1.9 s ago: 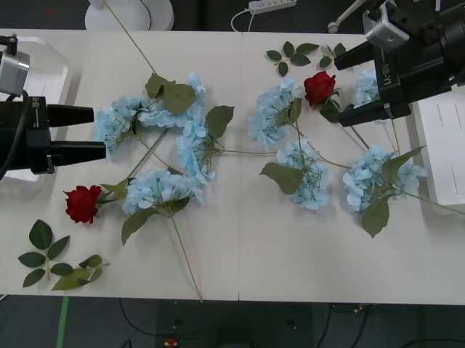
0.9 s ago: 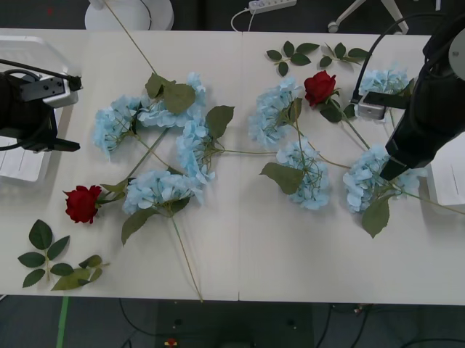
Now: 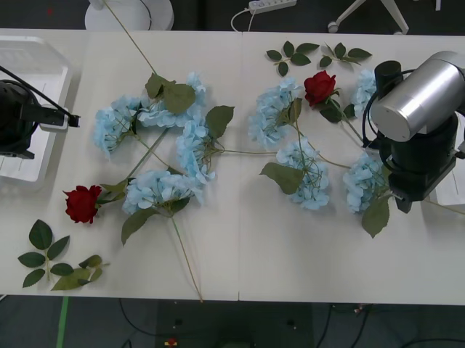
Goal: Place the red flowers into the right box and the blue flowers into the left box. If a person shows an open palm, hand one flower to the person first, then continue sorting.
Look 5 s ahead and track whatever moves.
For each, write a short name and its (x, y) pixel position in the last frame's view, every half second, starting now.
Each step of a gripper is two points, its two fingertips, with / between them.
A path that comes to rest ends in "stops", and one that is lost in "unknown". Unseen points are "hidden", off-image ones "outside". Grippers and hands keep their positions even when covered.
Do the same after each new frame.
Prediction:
blue hydrangea: (385, 186) (385, 186) (383, 189) (383, 191) (381, 193) (378, 157) (357, 58) (278, 27) (204, 12) (179, 10) (177, 10)
left gripper: (31, 120)/(33, 156) (71, 134)/(75, 162) (116, 135)/(117, 145) (133, 128)/(110, 158) (118, 122)/(115, 165) (100, 141)/(118, 160) (92, 164)/(107, 182) (112, 169)/(126, 186) (122, 169)/(135, 184) (118, 166)/(130, 179) (115, 169)/(127, 181)
right gripper: (408, 174)/(405, 211) (411, 180)/(405, 218) (408, 186)/(401, 224) (404, 195)/(400, 208) (401, 196)/(398, 203) (404, 166)/(400, 172) (359, 99)/(357, 106) (267, 61)/(267, 68) (193, 48)/(194, 56) (169, 49)/(170, 57) (166, 49)/(167, 57)

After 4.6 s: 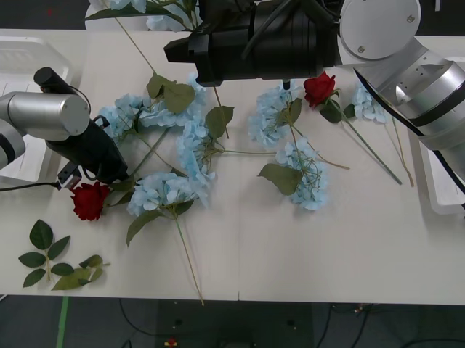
blue hydrangea: (177, 10) (177, 10) (177, 10) (177, 10) (177, 10) (177, 9) (177, 9) (177, 8) (177, 8) (177, 7) (186, 19)
red rose: (113, 185) (114, 186) (114, 189) (114, 190) (114, 190) (109, 181) (108, 177) (59, 151) (51, 116) (56, 91) (76, 64)
left gripper: (117, 165)/(129, 178) (115, 170)/(127, 181) (112, 179)/(124, 195) (113, 189)/(125, 208) (110, 193)/(118, 214) (109, 189)/(113, 198) (107, 186)/(110, 191) (49, 152)/(52, 157) (42, 122)/(44, 127) (56, 99)/(57, 105) (83, 65)/(85, 71)
right gripper: (166, 49)/(167, 57) (166, 49)/(167, 57) (166, 49)/(167, 56) (166, 48)/(167, 55) (166, 47)/(167, 54) (166, 47)/(167, 54) (166, 46)/(167, 54) (166, 45)/(168, 52) (166, 44)/(168, 51) (167, 43)/(168, 51) (178, 57)/(179, 64)

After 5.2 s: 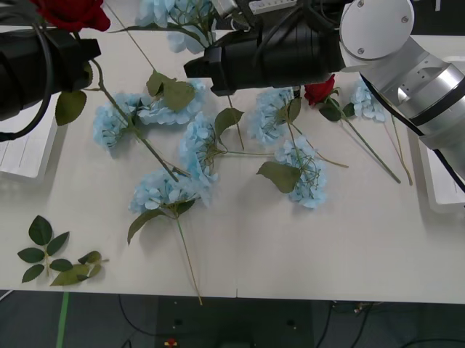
blue hydrangea: (192, 28) (278, 82) (321, 109) (321, 126) stops
red rose: (89, 48) (140, 33) (180, 38) (198, 38) (198, 37) (198, 37) (198, 37) (198, 37) (200, 38) (205, 35) (257, 25)
blue hydrangea: (296, 169) (304, 170) (311, 170) stops
left gripper: (96, 46)/(97, 53) (139, 6)/(142, 13) (178, 4)/(181, 10) (195, 5)/(198, 11) (195, 5)/(198, 10) (195, 4)/(198, 10) (195, 4)/(198, 10) (195, 4)/(198, 10) (202, 3)/(199, 9) (213, 0)/(201, 7) (199, 7)/(188, 14)
right gripper: (185, 67)/(187, 73) (274, 119)/(277, 125) (318, 129)/(322, 134) (313, 123)/(316, 130) (306, 105)/(303, 121) (296, 93)/(290, 115) (276, 103)/(274, 119) (257, 113)/(257, 124) (245, 121)/(248, 127) (247, 120)/(250, 126) (248, 115)/(251, 122)

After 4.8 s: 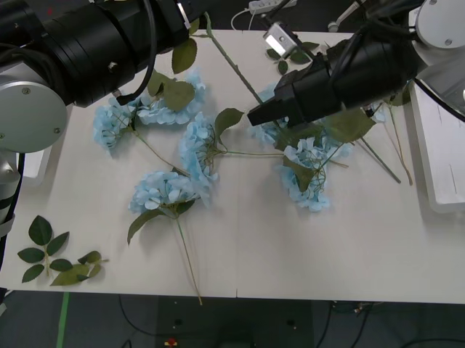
red rose: (206, 29) (332, 19) (458, 9) hidden hidden hidden (464, 123) (464, 123) (464, 123) (464, 123) hidden
blue hydrangea: (125, 125) (125, 125) (125, 125) (125, 125) (125, 125) (125, 125) (125, 126) (126, 126) (130, 123) (109, 85) (45, 56)
blue hydrangea: (167, 208) (167, 208) (167, 208) (167, 208) (167, 208) (167, 208) (167, 208) (167, 208) (157, 223) (154, 227) (154, 227)
left gripper: (214, 0)/(202, 7) (177, 18)/(167, 25) (140, 37)/(132, 42) (155, 93)/(147, 99) (155, 120)/(132, 130) (154, 127)/(117, 146) (164, 138)/(127, 155) (151, 143)/(139, 150) (142, 143)/(136, 146) (115, 109)/(109, 111) outside
right gripper: (248, 115)/(251, 122) outside outside outside outside outside outside (464, 94)/(464, 99) (408, 103)/(413, 105) (374, 110)/(383, 114) (369, 110)/(376, 123)

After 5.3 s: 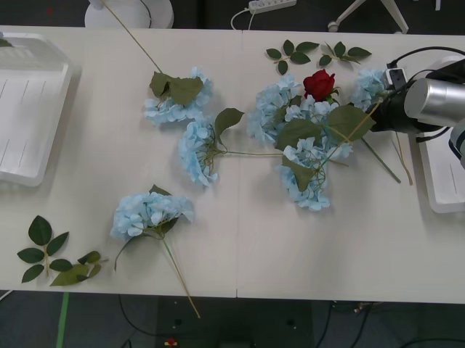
blue hydrangea: (1, 41) (1, 72) (1, 103) (1, 135) (1, 135) (1, 135) (1, 135) (1, 135) (1, 135) hidden hidden
blue hydrangea: (384, 103) (380, 106) (376, 110) (372, 113) (382, 70) (366, 7) (310, 6) (217, 7) (179, 7) (176, 7) (174, 7)
left gripper: outside outside outside (25, 112)/(17, 115) (84, 183)/(75, 184) (150, 233)/(140, 233) (187, 239)/(167, 239) (182, 242)/(158, 239) (190, 227)/(173, 229) (190, 168)/(177, 172) (190, 109)/(180, 116)
right gripper: (369, 109)/(373, 128) (369, 117)/(372, 132) (369, 126)/(371, 136) (368, 134)/(370, 140) (389, 86)/(390, 90) (367, 5)/(369, 9) (306, 0)/(307, 1) (209, 0)/(209, 6) (174, 18)/(175, 25) (173, 20)/(173, 26) (171, 21)/(171, 27)

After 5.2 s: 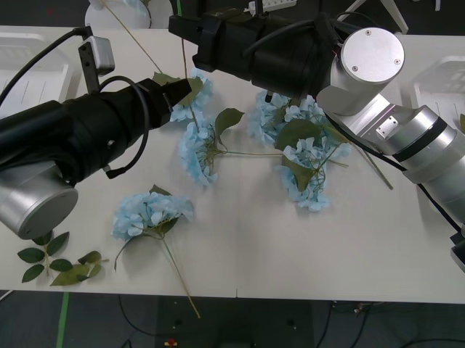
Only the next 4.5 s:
blue hydrangea: (173, 7) (176, 6) (176, 7) (177, 7) (176, 7) (170, 6) (164, 4) (63, 7) (2, 9) hidden
left gripper: (190, 86)/(182, 93) (221, 90)/(211, 97) (225, 80)/(216, 88) (221, 78)/(212, 87) (215, 77)/(206, 85) (201, 78)/(194, 84) (187, 80)/(182, 83) (79, 84)/(76, 89) (15, 87)/(12, 92) outside
right gripper: (170, 22)/(171, 28) (171, 18)/(172, 24) (172, 17)/(173, 23) (173, 15)/(174, 21) (173, 13)/(174, 20) (168, 11)/(173, 20) (164, 9)/(172, 20) (197, 8)/(205, 16) (251, 24)/(260, 28) (334, 59)/(342, 56)

